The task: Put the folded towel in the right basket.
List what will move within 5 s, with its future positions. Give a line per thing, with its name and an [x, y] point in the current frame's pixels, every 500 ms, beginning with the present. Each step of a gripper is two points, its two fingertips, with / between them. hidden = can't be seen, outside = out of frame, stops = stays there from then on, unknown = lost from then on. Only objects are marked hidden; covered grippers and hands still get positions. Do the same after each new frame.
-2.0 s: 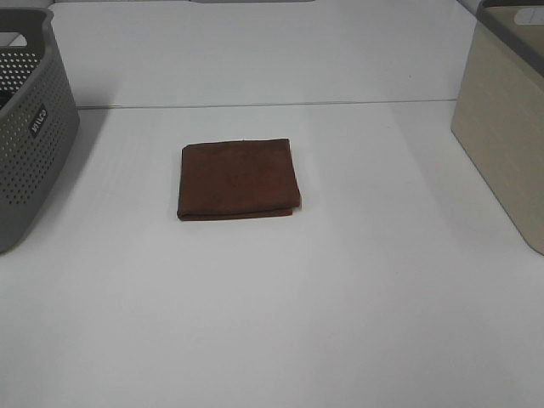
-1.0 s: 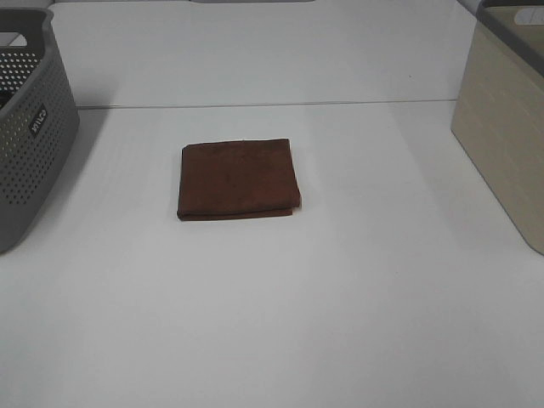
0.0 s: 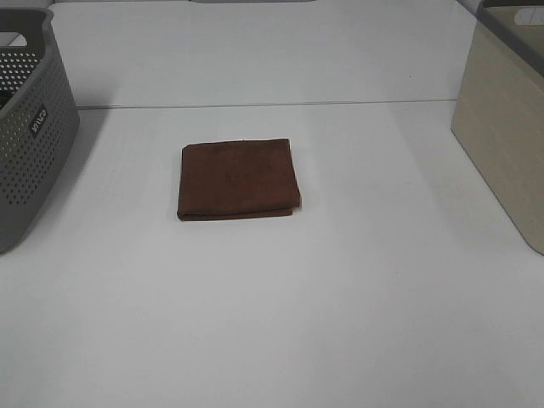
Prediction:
black robot gripper: outside outside outside outside outside outside [464, 12]/[503, 19] [381, 51]/[422, 62] [325, 117]/[363, 129] [303, 149]/[338, 163] [265, 168]/[297, 178]

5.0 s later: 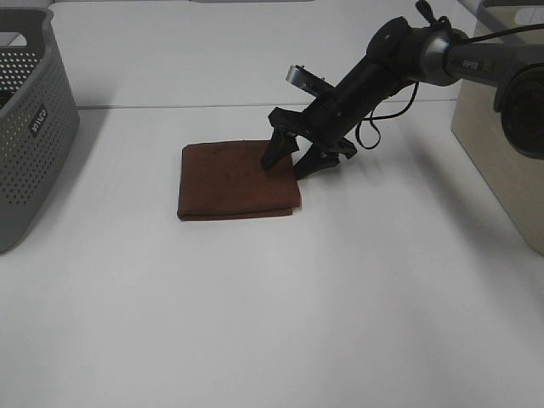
brown folded towel: [238, 179] [237, 179] [274, 142] [313, 102] [368, 76] [435, 62] [502, 48] [517, 43] hidden hidden hidden
black robot gripper: [265, 168]/[297, 178] [277, 176]/[282, 178] [296, 109]/[300, 111] [316, 36]/[319, 38] outside outside outside outside outside outside outside

